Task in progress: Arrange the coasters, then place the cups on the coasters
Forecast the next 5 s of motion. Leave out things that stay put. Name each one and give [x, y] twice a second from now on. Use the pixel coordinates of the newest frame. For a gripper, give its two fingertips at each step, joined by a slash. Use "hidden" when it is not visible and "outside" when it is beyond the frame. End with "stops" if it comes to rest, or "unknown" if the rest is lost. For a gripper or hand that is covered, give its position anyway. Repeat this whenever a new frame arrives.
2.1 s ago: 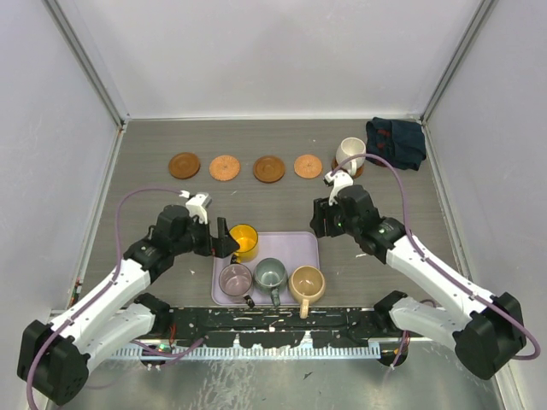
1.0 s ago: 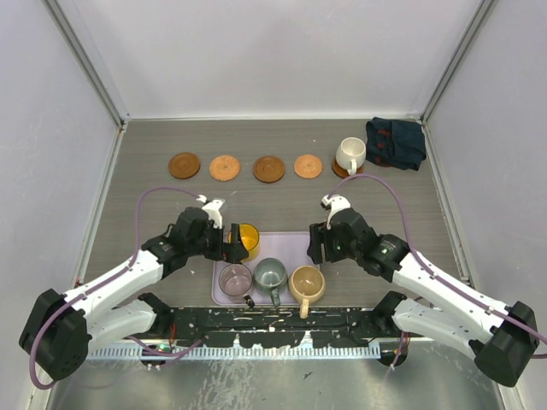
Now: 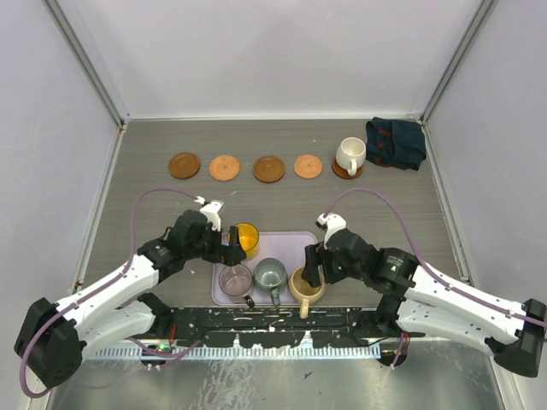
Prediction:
tan mug: [307, 285] [307, 285] [307, 284] [306, 281] [306, 280] [306, 280] [307, 271] [308, 244] [321, 185] [312, 158] [309, 156]
robot's left gripper: [221, 248]/[245, 255] [218, 246]/[243, 252] [216, 247]/[241, 253] [215, 249]/[240, 255] [214, 249]/[240, 256] [214, 250]/[239, 257] [214, 251]/[239, 258] [213, 249]/[238, 255] [213, 246]/[239, 252] [211, 241]/[238, 248] [209, 239]/[236, 244]
robot's right gripper: [303, 276]/[323, 267] [302, 296]/[325, 285] [300, 309]/[325, 295] [311, 306]/[330, 298] [310, 302]/[322, 297] [313, 303]/[322, 300] [313, 297]/[318, 295] [313, 266]/[319, 264] [323, 206]/[329, 205] [316, 174]/[321, 172] [311, 172]/[316, 171]

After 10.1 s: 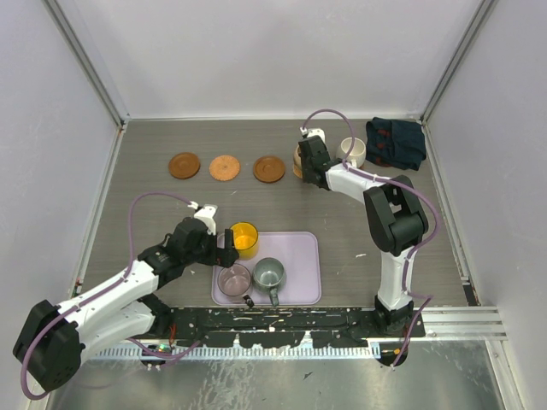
robot's right gripper: [308, 175]/[313, 174] [307, 175]/[312, 174] [306, 174]/[311, 174] [303, 174]/[314, 173] [299, 175]/[314, 174] [302, 179]/[321, 178] [292, 221]/[313, 217] [274, 279]/[297, 267] [261, 298]/[284, 284] [272, 298]/[285, 292] [278, 297]/[284, 294]

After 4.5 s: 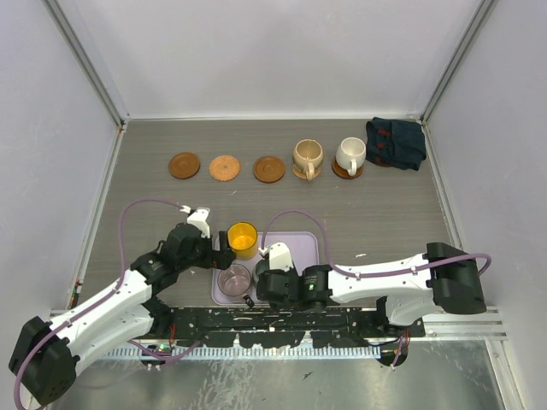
grey-green mug: [270, 276] [273, 273] [275, 270] hidden hidden hidden hidden [269, 160] [268, 160] [268, 160] hidden
robot's left gripper: [208, 250]/[234, 254] [208, 250]/[234, 254] [209, 249]/[235, 253] [205, 244]/[231, 249] [202, 245]/[229, 249] [191, 242]/[219, 244] stops
robot's right gripper: [271, 298]/[285, 291] [278, 297]/[284, 294] [284, 287]/[289, 284] [283, 231]/[289, 229] [261, 175]/[266, 173] [270, 165]/[275, 165] [269, 169]/[274, 168] [269, 175]/[273, 174] [267, 176]/[272, 175] [267, 177]/[272, 176] [262, 176]/[274, 175]

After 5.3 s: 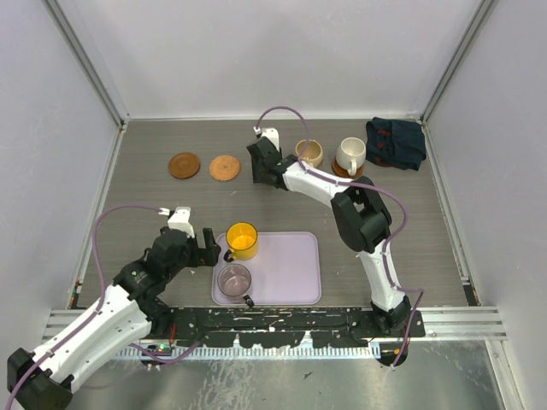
yellow mug: [242, 241] [242, 241] [242, 241] [243, 241] [243, 240] [242, 234] [239, 206] [228, 173] [222, 157] stops
robot's left gripper: [190, 246]/[219, 247] [193, 246]/[221, 248] [204, 247]/[230, 253] [211, 248]/[235, 254] [225, 252]/[235, 255] [234, 250]/[238, 251] [228, 217]/[232, 218] [219, 185]/[223, 186] [215, 168]/[219, 168] stops
robot's right gripper: [259, 176]/[272, 174] [262, 183]/[276, 181] [265, 187]/[282, 185] [286, 186]/[304, 185] [294, 192]/[313, 191] [296, 198]/[313, 197] [304, 209]/[317, 208] [311, 209]/[322, 209] stops

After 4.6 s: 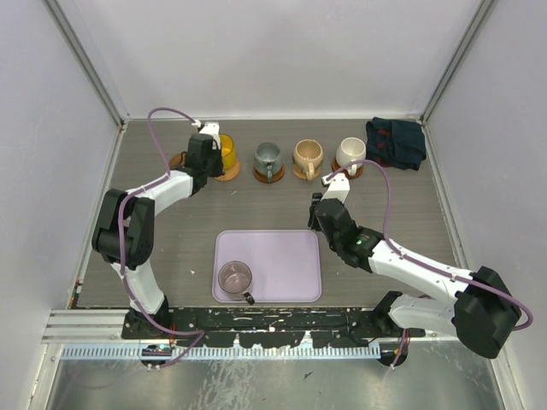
robot's left gripper: [216, 164]/[220, 164] [216, 168]/[220, 168] [217, 171]/[220, 171] [217, 172]/[221, 172] [217, 171]/[221, 171] [217, 171]/[221, 171] [214, 166]/[225, 166] [209, 167]/[227, 167] [194, 179]/[219, 178] [213, 226]/[237, 230] [211, 257]/[228, 259]
robot's right gripper: [311, 208]/[319, 208] [311, 208]/[319, 208] [310, 208]/[318, 208] [309, 208]/[318, 207] [308, 208]/[316, 208] [307, 209]/[315, 209] [306, 208]/[314, 207] [305, 207]/[314, 207] [305, 208]/[313, 208] [299, 220]/[304, 219] [294, 229]/[299, 228]

